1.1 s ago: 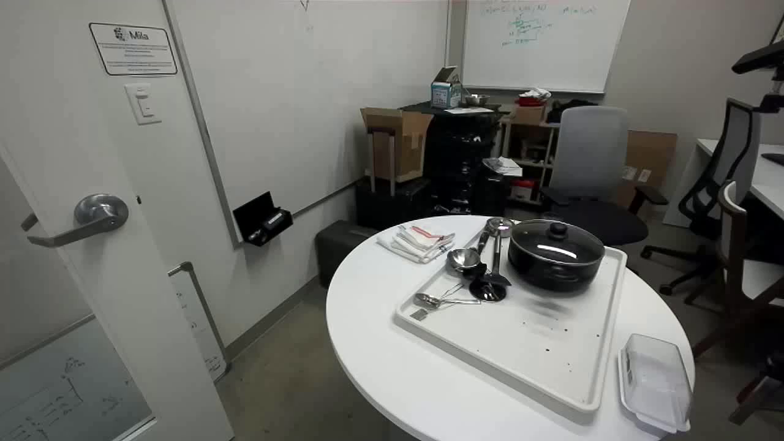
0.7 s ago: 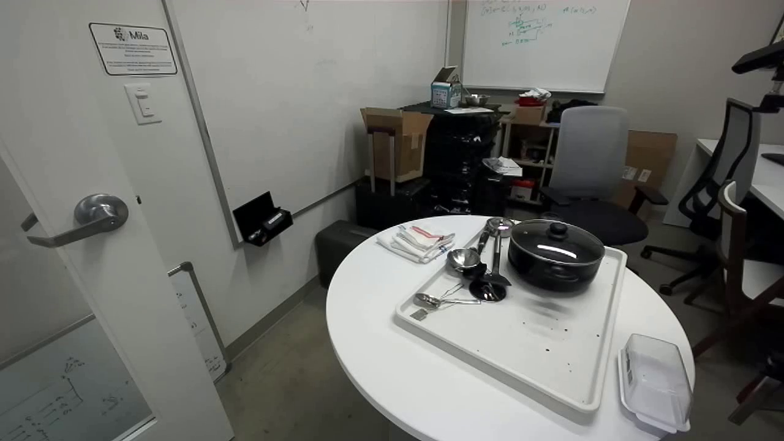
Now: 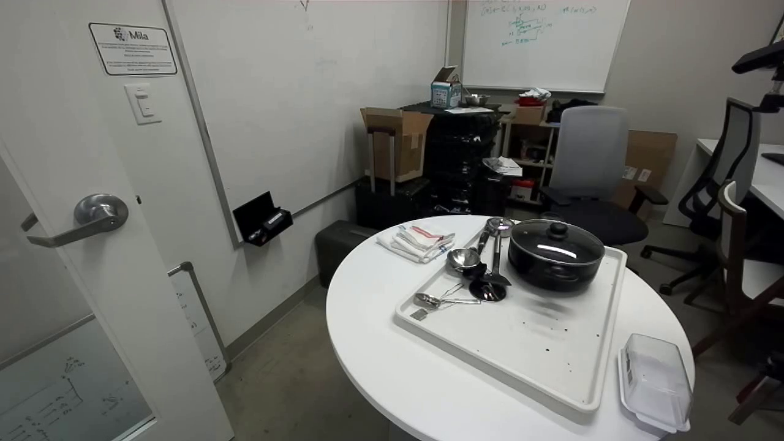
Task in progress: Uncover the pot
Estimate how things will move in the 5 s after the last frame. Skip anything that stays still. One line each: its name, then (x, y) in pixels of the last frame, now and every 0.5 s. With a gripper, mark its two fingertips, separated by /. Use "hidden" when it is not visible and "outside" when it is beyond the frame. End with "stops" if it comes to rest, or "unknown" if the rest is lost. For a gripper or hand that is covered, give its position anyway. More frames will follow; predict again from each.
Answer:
gripper: outside (774, 60)/outside (704, 85)/(725, 93) (650, 107)/(666, 117) (612, 143)/(626, 154) (592, 166)/(606, 178) (565, 184)/(580, 197) (549, 204)/(565, 217) (549, 208)/(566, 221) (549, 212)/(566, 224) (550, 218)/(567, 231)

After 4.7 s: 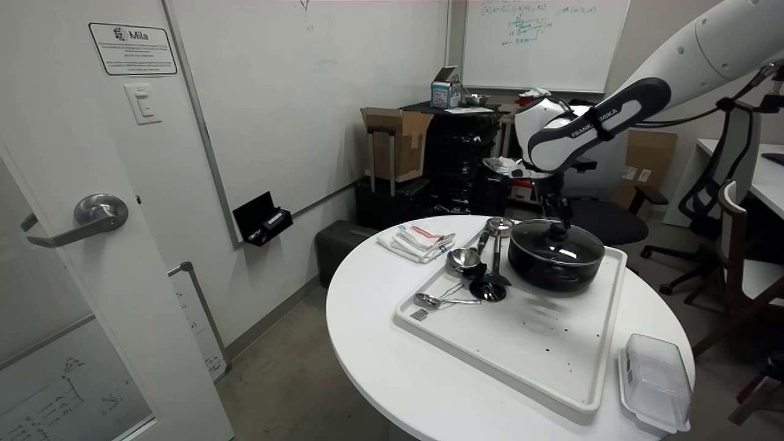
glass lid with black knob: (556, 241) (556, 241) (555, 240) (556, 239) (561, 238) (570, 230) (568, 219) (548, 229) (530, 251) (520, 276) (516, 298)
gripper: (550, 215)/(566, 228) (550, 220)/(567, 234) (550, 225)/(563, 236) (552, 225)/(561, 233) (558, 223)/(567, 231) (570, 217)/(579, 226) (568, 202)/(577, 211) (543, 211)/(555, 220) (520, 230)/(536, 238) (507, 258)/(525, 266) (500, 278)/(520, 285)

